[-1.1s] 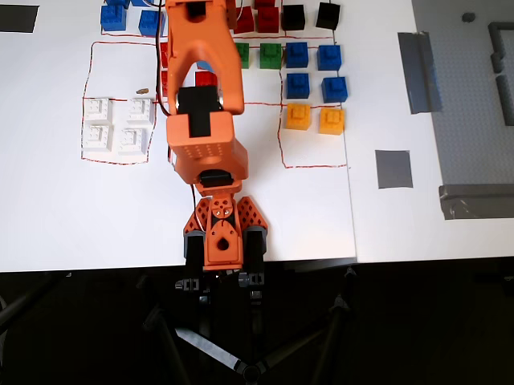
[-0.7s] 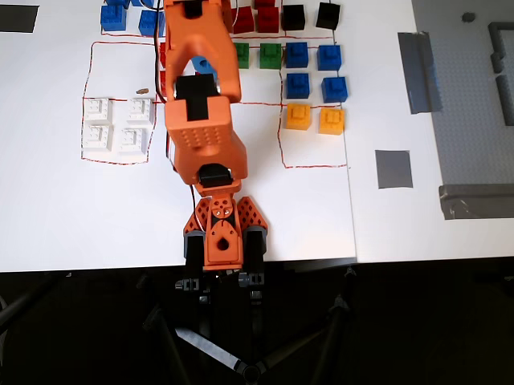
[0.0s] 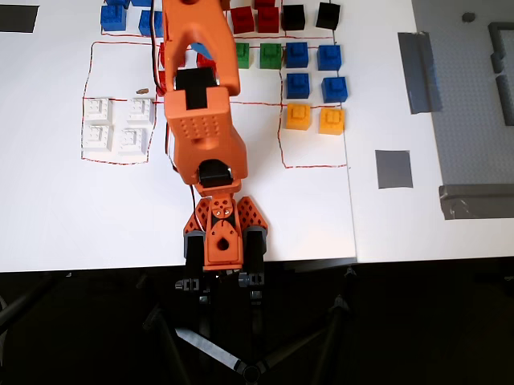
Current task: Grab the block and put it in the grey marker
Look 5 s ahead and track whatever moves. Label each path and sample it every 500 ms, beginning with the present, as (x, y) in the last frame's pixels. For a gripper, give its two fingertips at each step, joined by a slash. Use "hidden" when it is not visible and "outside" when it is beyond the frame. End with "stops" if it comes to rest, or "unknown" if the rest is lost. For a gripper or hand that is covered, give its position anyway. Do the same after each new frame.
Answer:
green block: (239, 55) hidden hidden hidden hidden hidden hidden hidden hidden (260, 61) (320, 99)
robot gripper: (193, 44)/(228, 42) (212, 34)/(245, 34) (215, 42)/(246, 42) (218, 52)/(248, 52) (221, 55)/(248, 55) (223, 55)/(247, 55) (225, 55)/(247, 55) (226, 55)/(247, 55) (225, 51)/(247, 51) (250, 59)/(270, 62) (312, 94)/(327, 104)

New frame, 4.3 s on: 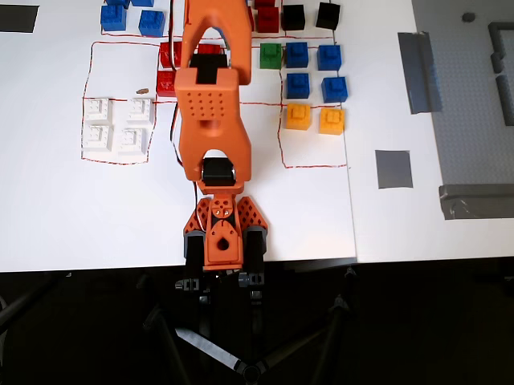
green block: (236, 46) (296, 84) (356, 122) (404, 152) hidden hidden hidden (405, 168) stops
robot gripper: (225, 46)/(247, 46) (287, 80)/(304, 88) (350, 114)/(362, 129) (400, 144)/(408, 165) (401, 154)/(408, 174) (402, 149)/(410, 170) (403, 135)/(413, 158) (405, 120)/(417, 145) (337, 71)/(356, 89) (251, 47)/(274, 52) (219, 47)/(243, 48)

